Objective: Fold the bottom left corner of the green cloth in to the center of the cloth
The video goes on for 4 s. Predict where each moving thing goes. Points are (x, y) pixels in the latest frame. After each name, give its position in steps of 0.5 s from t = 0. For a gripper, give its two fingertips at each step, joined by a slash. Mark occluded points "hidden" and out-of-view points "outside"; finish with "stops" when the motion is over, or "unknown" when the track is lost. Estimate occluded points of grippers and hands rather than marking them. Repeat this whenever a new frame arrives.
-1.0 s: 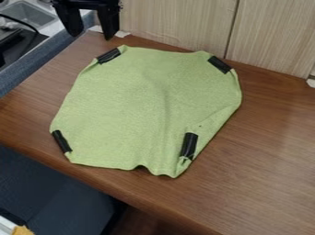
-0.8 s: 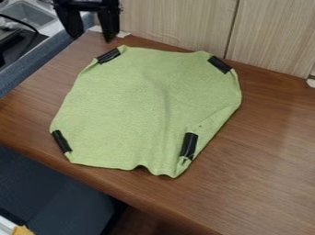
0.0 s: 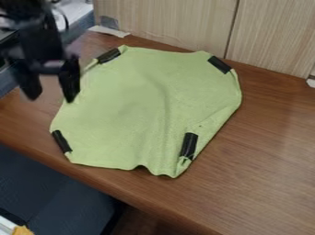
green cloth with black taped corners: (144, 107) (144, 107) (144, 107) (145, 108) (155, 105) (164, 102) stops
black robot gripper: (33, 100)/(70, 102) (34, 135)/(63, 138) (48, 144)/(58, 145) (52, 134)/(59, 135) (69, 101)/(77, 103) (114, 77)/(121, 78) (146, 84)/(153, 86) (144, 96)/(156, 97) (134, 88)/(159, 91)

